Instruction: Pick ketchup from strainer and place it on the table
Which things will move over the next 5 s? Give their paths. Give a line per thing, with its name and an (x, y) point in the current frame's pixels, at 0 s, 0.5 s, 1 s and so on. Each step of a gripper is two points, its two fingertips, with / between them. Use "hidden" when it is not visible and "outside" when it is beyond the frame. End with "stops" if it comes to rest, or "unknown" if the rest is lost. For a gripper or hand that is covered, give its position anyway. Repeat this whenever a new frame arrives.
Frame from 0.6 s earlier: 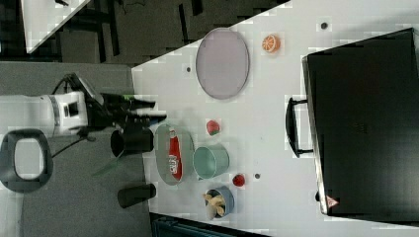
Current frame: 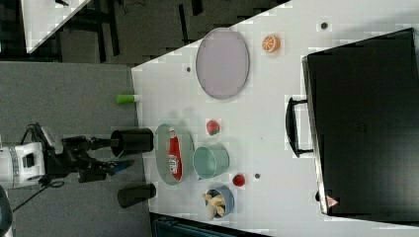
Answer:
red ketchup bottle: (175, 156) (175, 156) (175, 156) (175, 156) (175, 156) (174, 155) (174, 153) (162, 153) (126, 151) (138, 131) (172, 103)
robot gripper: (118, 142)/(134, 162) (120, 157)/(131, 165) (124, 170)/(130, 168) (149, 170)/(154, 170) (174, 170)/(178, 172) (177, 166)/(181, 168) (176, 162)/(180, 164) (167, 164)/(171, 165) (131, 163)/(136, 165) (142, 145)/(148, 147) (175, 118)/(181, 122)

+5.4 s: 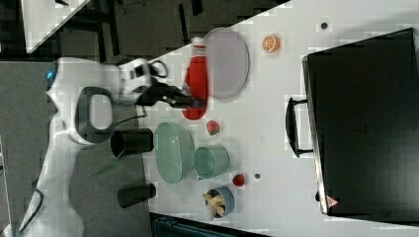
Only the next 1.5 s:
red ketchup bottle: (196, 82) (220, 97) (234, 108) (240, 115)
robot gripper: (199, 99)/(205, 104) (224, 113)/(229, 117) (237, 122)/(242, 126) (244, 128)/(249, 131)

